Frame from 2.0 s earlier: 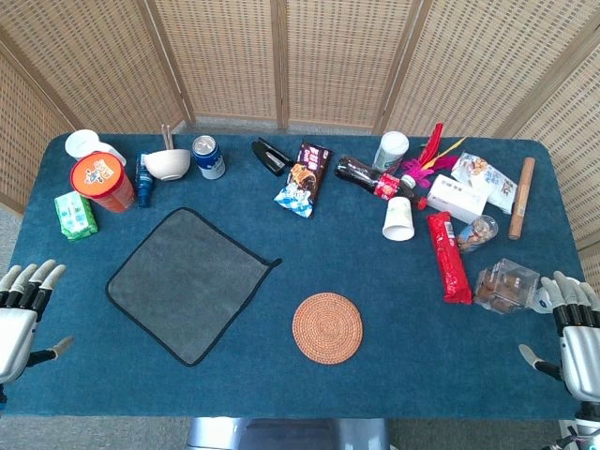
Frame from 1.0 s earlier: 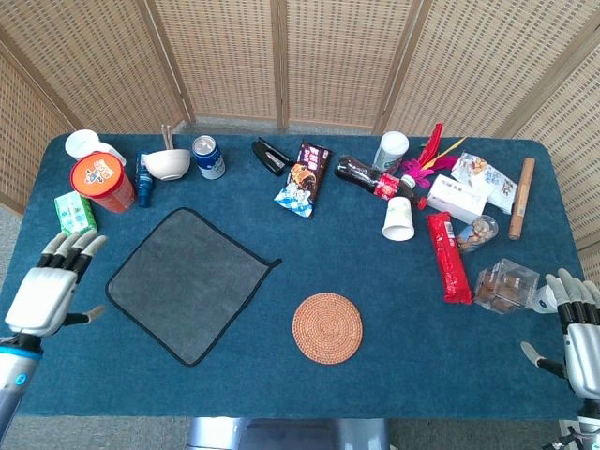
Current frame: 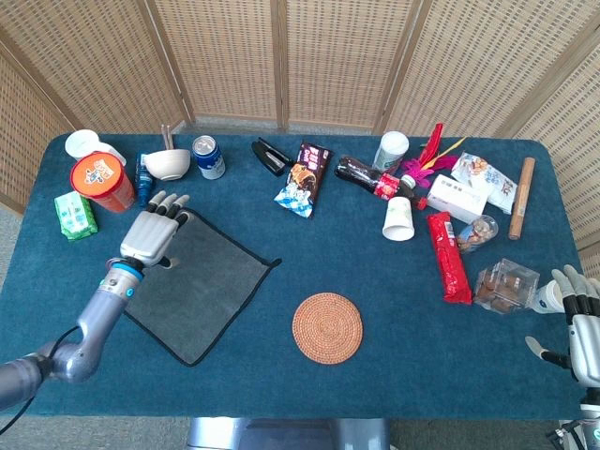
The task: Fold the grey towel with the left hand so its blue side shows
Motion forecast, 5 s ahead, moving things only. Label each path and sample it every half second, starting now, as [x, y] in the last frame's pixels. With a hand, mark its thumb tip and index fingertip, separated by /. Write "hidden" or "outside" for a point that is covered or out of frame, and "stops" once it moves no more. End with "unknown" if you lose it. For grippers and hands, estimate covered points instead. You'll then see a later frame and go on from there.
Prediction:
left robot hand: [178, 262]/[190, 217] [204, 258]/[218, 221] [220, 260]/[235, 225] [220, 260]/[235, 227] [216, 259]/[231, 227] [214, 259]/[228, 229] [214, 259]/[226, 232] [214, 258]/[225, 233] [215, 255]/[224, 236] [215, 253]/[221, 239] [210, 256]/[217, 242]
right robot hand: [526, 337]/[553, 270] [531, 337]/[560, 269] [538, 335]/[570, 268] [539, 335]/[573, 269] [538, 335]/[571, 268] [537, 335]/[570, 269] [536, 336]/[569, 270] stops

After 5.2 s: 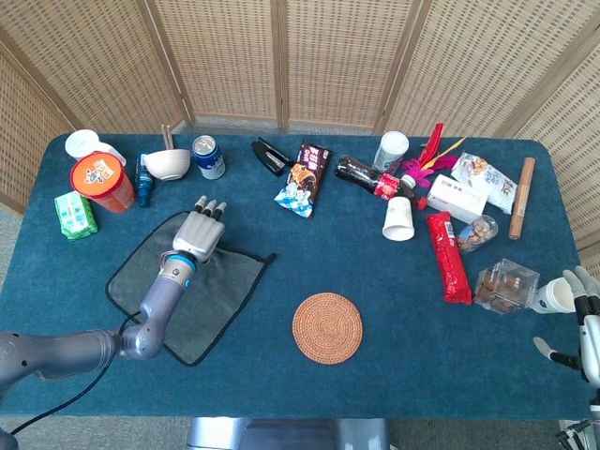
grey and blue towel: [187, 286] [180, 289] [176, 293] [173, 296] [171, 298] [169, 301] [167, 303] stops
left robot hand: [208, 257]/[215, 243] [193, 272]/[202, 259] [182, 285]/[190, 272] [173, 296]/[182, 283] [164, 309]/[172, 296] [156, 320]/[166, 307] [151, 327]/[160, 315] [146, 331]/[155, 319] [143, 335]/[152, 322] [140, 338]/[154, 319] [143, 337]/[163, 307]

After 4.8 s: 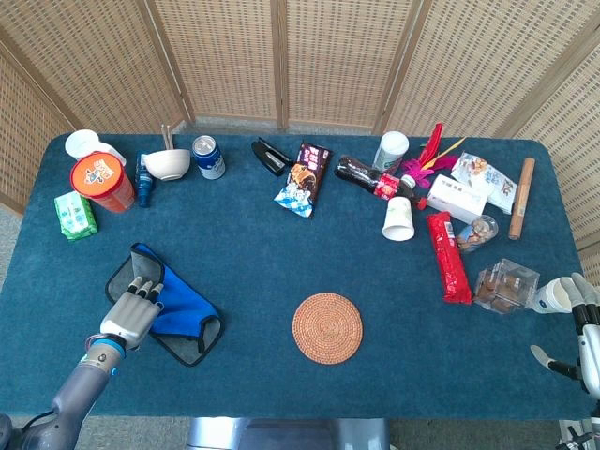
left robot hand: [140, 341]/[159, 313] [149, 331]/[168, 299] [150, 295]/[172, 261] [142, 278]/[160, 242] [139, 271]/[155, 238] [140, 274]/[154, 248] [138, 276]/[149, 254] [132, 276]/[143, 256] [124, 280]/[135, 260] [112, 285]/[124, 263] [101, 286]/[113, 261]
right robot hand: [531, 346]/[561, 278] [529, 347]/[559, 278] [529, 347]/[558, 278] [529, 347]/[557, 278] [528, 347]/[555, 278] [528, 347]/[555, 279] [526, 347]/[553, 279] [524, 348]/[551, 279] [522, 348]/[548, 279] [522, 347]/[547, 280] [517, 348]/[538, 280]

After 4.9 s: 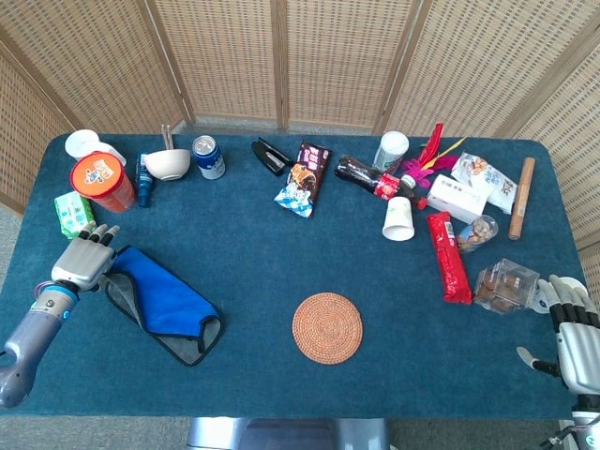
left robot hand: [100, 287]/[112, 262] [104, 280]/[118, 253] [112, 277]/[130, 247] [114, 287]/[127, 264] [113, 293]/[121, 279] [110, 289]/[114, 282] [107, 284]/[112, 277] [110, 289]/[117, 279] [109, 295]/[115, 286] [121, 295]/[127, 283] [154, 309]/[166, 296]

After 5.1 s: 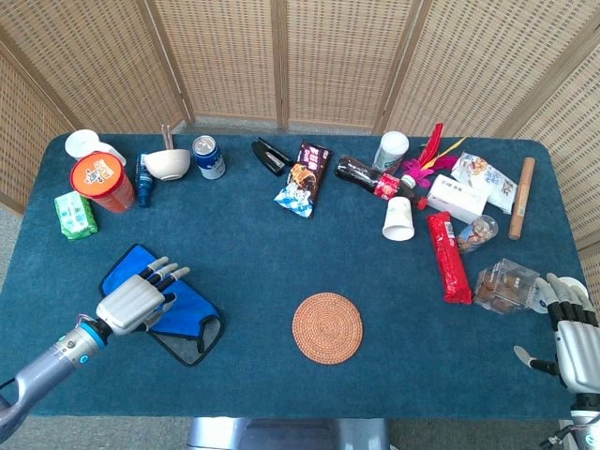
left robot hand: [161, 312]/[174, 299] [165, 329]/[182, 311] [170, 329]/[189, 311] [180, 322]/[200, 301] [178, 323]/[198, 303] [174, 335]/[192, 319] [188, 336]/[207, 322] [188, 337]/[206, 325] [194, 341]/[210, 328] stops

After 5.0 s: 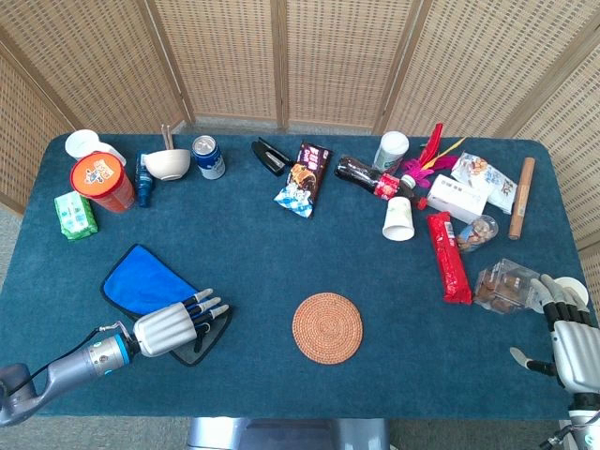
left robot hand: [197, 338]/[208, 328] [198, 339]/[209, 328] [199, 341]/[208, 330] [199, 341]/[207, 330] [198, 342]/[207, 331] [195, 346]/[203, 336] [192, 353]/[201, 344] [191, 362]/[200, 353] [187, 368]/[197, 361] stops

